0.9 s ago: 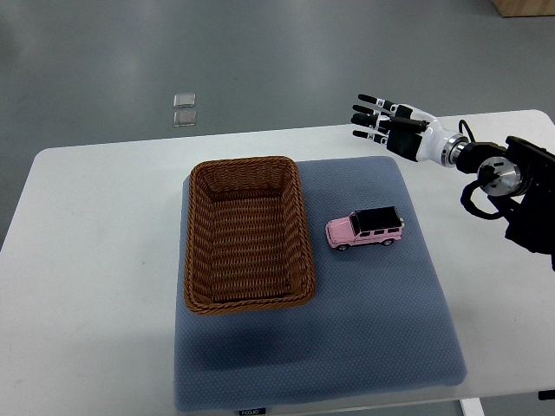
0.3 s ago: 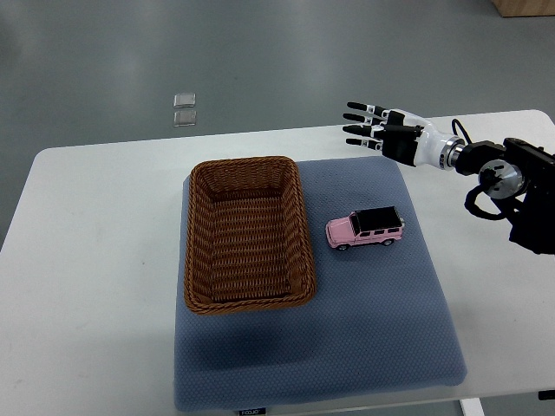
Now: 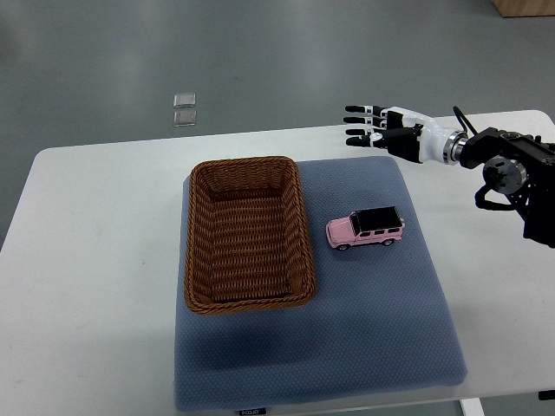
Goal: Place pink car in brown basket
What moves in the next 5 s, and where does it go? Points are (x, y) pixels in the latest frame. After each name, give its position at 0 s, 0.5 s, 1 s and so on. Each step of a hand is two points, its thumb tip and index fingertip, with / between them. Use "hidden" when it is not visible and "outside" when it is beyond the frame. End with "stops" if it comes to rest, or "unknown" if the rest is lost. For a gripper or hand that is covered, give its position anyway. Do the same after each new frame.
pink toy car with black roof: (365, 228) (365, 228) (365, 228) (365, 228) (365, 229) (367, 226) (361, 217) (326, 190) (287, 176) (239, 208) (250, 229)
black and white robot hand: (374, 144)/(346, 108) (354, 191)/(323, 139) (368, 232)/(324, 186) (371, 245)/(329, 199) (371, 245)/(336, 213) (370, 240)/(340, 216) (363, 229)/(336, 206) (329, 202)/(302, 179) (291, 188)/(264, 164) (241, 217)/(213, 191) (260, 215)/(216, 169)

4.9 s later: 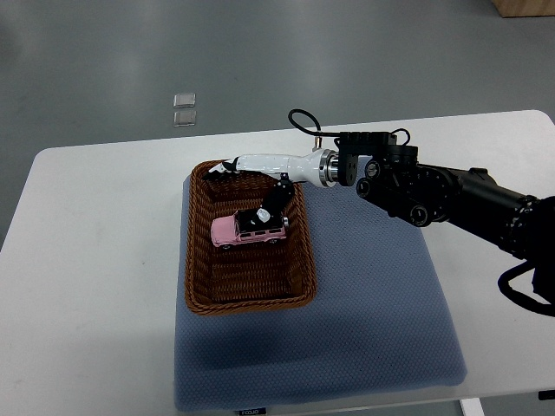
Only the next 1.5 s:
black and white robot hand: (251, 224)/(204, 177) (295, 183)/(259, 142) (339, 141)/(313, 108) (375, 107)/(357, 81)

